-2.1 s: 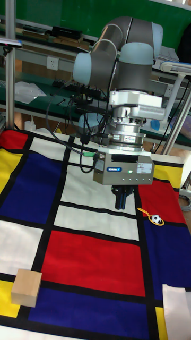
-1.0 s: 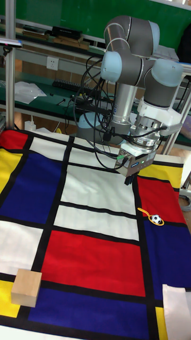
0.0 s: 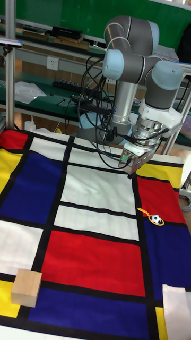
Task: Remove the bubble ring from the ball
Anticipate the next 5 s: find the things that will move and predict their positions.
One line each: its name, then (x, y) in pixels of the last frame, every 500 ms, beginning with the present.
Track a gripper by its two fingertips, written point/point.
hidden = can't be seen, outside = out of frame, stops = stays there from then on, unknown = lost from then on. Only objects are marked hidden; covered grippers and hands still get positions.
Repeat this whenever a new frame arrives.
black two-finger gripper: (130, 179)/(132, 177) (131, 179)/(133, 177) (132, 178)/(134, 176) (135, 183)/(137, 180) (140, 195)/(143, 190) (145, 207)/(149, 200) (145, 211)/(149, 203) (144, 212)/(148, 204) stops

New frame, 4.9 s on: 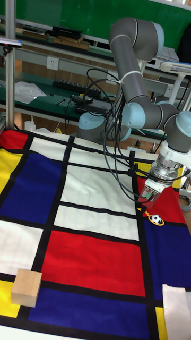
black two-finger gripper: (143, 212)/(147, 205) (144, 214)/(148, 206) (144, 215)/(149, 207) (145, 216)/(149, 208) (145, 216)/(149, 209) (144, 216)/(149, 209) (144, 216)/(148, 210) (144, 216)/(147, 211) (144, 215)/(146, 212) stops

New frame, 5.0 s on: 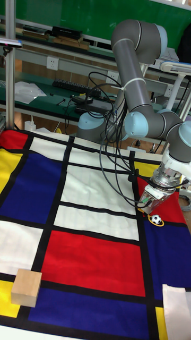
yellow bubble ring: (152, 218) (152, 217) (153, 215) (151, 213) (147, 209) (142, 206) (138, 206) (134, 208) (131, 209) (116, 221) (109, 227)
black two-finger gripper: (145, 215)/(146, 213) (145, 214)/(147, 211) (146, 212)/(148, 210) (145, 210)/(146, 208) (140, 206)/(142, 204) (135, 202)/(137, 200) (131, 203)/(134, 201) (127, 204)/(130, 202) (124, 206)/(127, 204) (109, 218)/(112, 216) (102, 223)/(105, 221)

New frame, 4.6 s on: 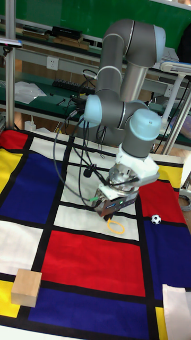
yellow bubble ring: (113, 224) (108, 227) (103, 231) (99, 234) (102, 236) (104, 240) (105, 244) stops
black two-finger gripper: (106, 220)/(109, 218) (101, 224)/(104, 222) (96, 228)/(99, 226) (92, 231)/(95, 229) (94, 234)/(97, 231) (95, 237)/(100, 234) (93, 243)/(104, 233) (94, 243)/(108, 233) (98, 233)/(112, 225) (104, 221)/(115, 216) (108, 214)/(117, 210)

